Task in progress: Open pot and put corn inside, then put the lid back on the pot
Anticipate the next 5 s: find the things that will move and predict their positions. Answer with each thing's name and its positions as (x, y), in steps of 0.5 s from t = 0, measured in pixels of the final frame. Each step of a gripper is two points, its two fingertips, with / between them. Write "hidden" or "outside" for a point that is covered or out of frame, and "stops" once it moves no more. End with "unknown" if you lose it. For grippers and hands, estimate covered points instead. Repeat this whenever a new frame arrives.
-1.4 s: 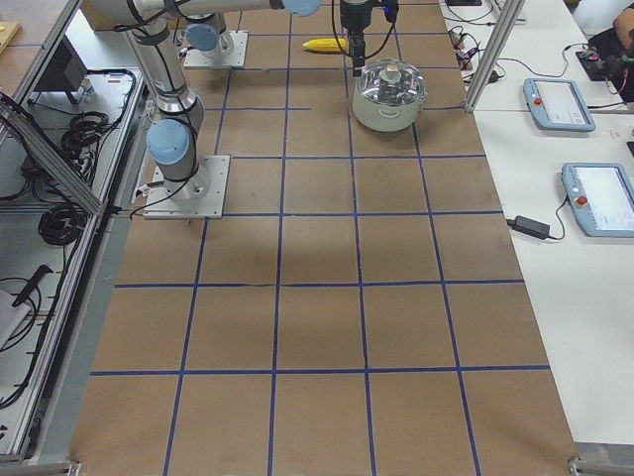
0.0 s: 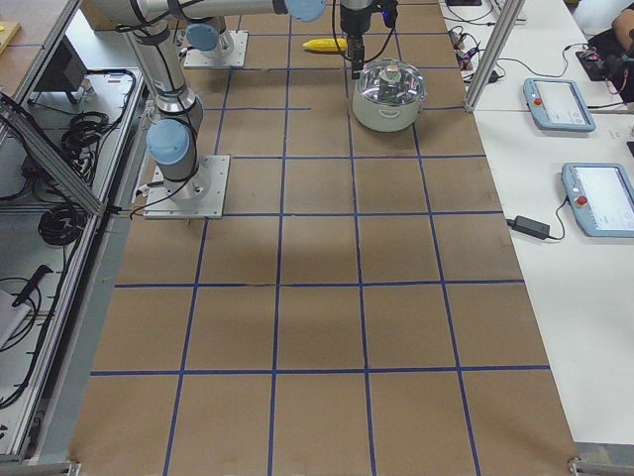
robot's right gripper: (353, 58)/(357, 78) (353, 55)/(358, 74) (369, 46)/(377, 64) (391, 50)/(400, 66) (400, 59)/(409, 74) (397, 62)/(406, 77) (392, 65)/(401, 80) (390, 67)/(399, 82) (393, 70)/(400, 80) (395, 69)/(400, 77) (396, 54)/(401, 62)

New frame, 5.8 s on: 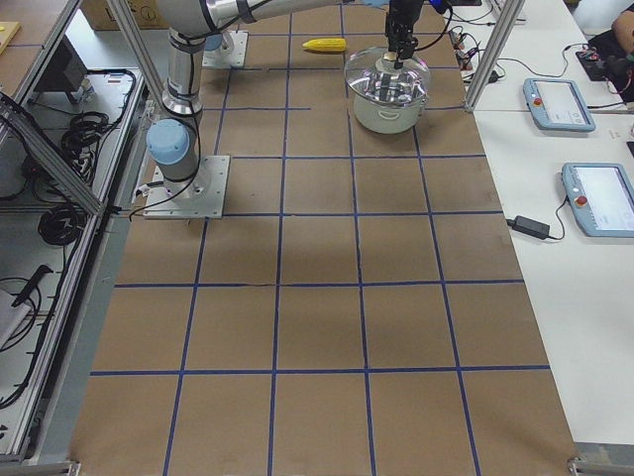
yellow corn cob: (325, 45) (325, 45) (330, 40) (335, 34) (341, 29) (363, 30) (381, 52) (385, 63) (388, 74) (391, 86) (393, 98)
robot's left gripper: outside/(339, 4) (337, 14)/(336, 25) (332, 39)/(331, 50) (328, 46)/(328, 51) (342, 33)/(342, 38) (366, 29)/(367, 34) (389, 53)/(390, 58) (401, 71)/(401, 75) (401, 67)/(402, 79) (395, 41)/(397, 53) outside/(366, 11)

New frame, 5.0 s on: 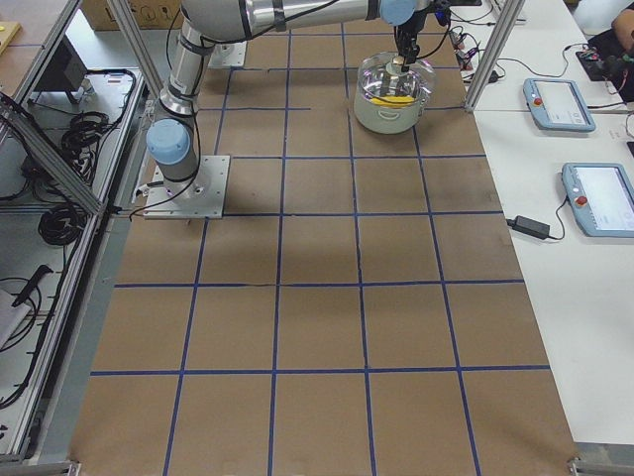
robot's left gripper: outside/(363, 7) outside outside outside outside outside outside outside stops
robot's right gripper: (400, 62)/(403, 71) (395, 64)/(398, 72) (395, 67)/(399, 76) (395, 71)/(399, 79) (397, 70)/(400, 79) (396, 65)/(401, 79) (403, 58)/(409, 75) (397, 63)/(404, 82) (357, 56)/(361, 76) (332, 56)/(336, 76) (329, 58)/(332, 78)

